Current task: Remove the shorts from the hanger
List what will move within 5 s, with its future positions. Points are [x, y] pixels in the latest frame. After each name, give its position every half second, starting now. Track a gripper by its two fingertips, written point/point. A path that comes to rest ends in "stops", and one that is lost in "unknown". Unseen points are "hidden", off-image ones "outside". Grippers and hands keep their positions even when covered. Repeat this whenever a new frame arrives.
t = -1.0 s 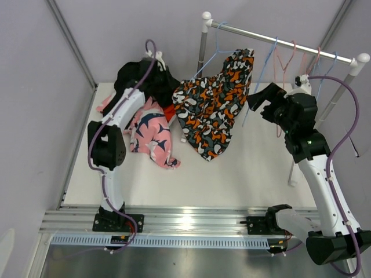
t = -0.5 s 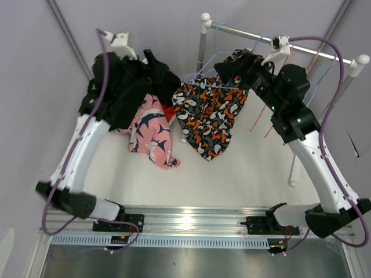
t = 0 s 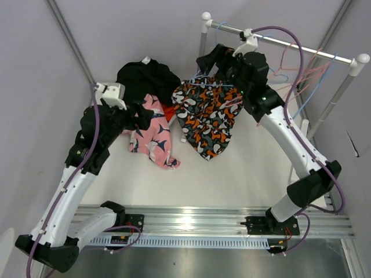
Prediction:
orange camouflage shorts: [212, 105] [210, 104] [214, 99] [222, 98] [230, 105] [236, 108] [237, 109] [237, 113] [231, 124] [238, 112] [222, 122]
blue wire hanger: [219, 61] [216, 60] [216, 58] [228, 56] [246, 61] [256, 64] [256, 64] [258, 65] [250, 73] [254, 69] [246, 71]
blue wire hanger: [249, 72] [255, 71] [257, 71] [258, 76] [263, 81] [265, 84] [265, 85] [269, 84] stops
pink wire hanger: [272, 84] [277, 82] [279, 81] [278, 83] [277, 86] stops
blue wire hanger: [313, 96] [315, 93] [317, 91] [316, 92] [316, 95] [319, 96] [321, 96] [321, 96] [319, 96] [314, 95] [314, 95]
robot's left gripper: [131, 108]/[152, 111] [133, 112]/[154, 116] [134, 113]/[154, 117] [171, 120]/[185, 134] [199, 124]/[212, 139] [202, 121]/[208, 126] [198, 112]/[212, 129] [208, 123]/[208, 123] [195, 162]/[195, 162] [220, 118]/[220, 118] [187, 133]/[187, 133]
robot's right gripper: [198, 60]/[217, 63] [188, 63]/[206, 66] [194, 70]/[195, 70] [210, 68]/[210, 68] [224, 73]/[224, 73] [234, 75]/[234, 75] [234, 75]/[234, 75] [237, 74]/[237, 74] [236, 75]/[236, 75] [235, 73]/[235, 73] [233, 72]/[233, 72]

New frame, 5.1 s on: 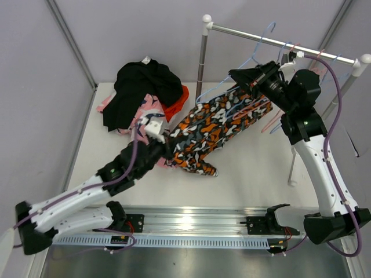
orange camouflage shorts: [216, 126] [216, 126] [208, 137] [195, 152] [181, 143] [148, 115] [146, 95] [154, 108] [151, 111] stops
blue wire hanger: [243, 72] [231, 68] [222, 68] [224, 70] [229, 73] [235, 82] [241, 82] [243, 79] [245, 66] [242, 81] [241, 72]
blue wire hanger: [269, 87] [272, 85] [273, 84] [276, 83] [276, 83] [273, 86] [278, 85] [276, 83] [276, 85] [274, 86] [273, 87]
robot's left gripper: [179, 137]/[179, 137] [178, 139]/[178, 139] [191, 108]/[191, 108] [168, 130]/[168, 130] [161, 120]/[161, 120] [124, 50]/[124, 50] [137, 6]/[137, 6] [149, 85]/[160, 83] [141, 106]/[160, 101] [107, 63]/[131, 57] [94, 134]/[117, 127]
robot's right gripper: [231, 72]/[231, 72] [224, 66]/[224, 66] [214, 70]/[214, 70] [218, 66]/[218, 66] [223, 62]/[220, 74] [230, 65]/[227, 82] [234, 97]/[233, 107] [245, 111]/[247, 110] [252, 122]/[254, 120] [267, 120]/[280, 117] [261, 114]/[282, 120]

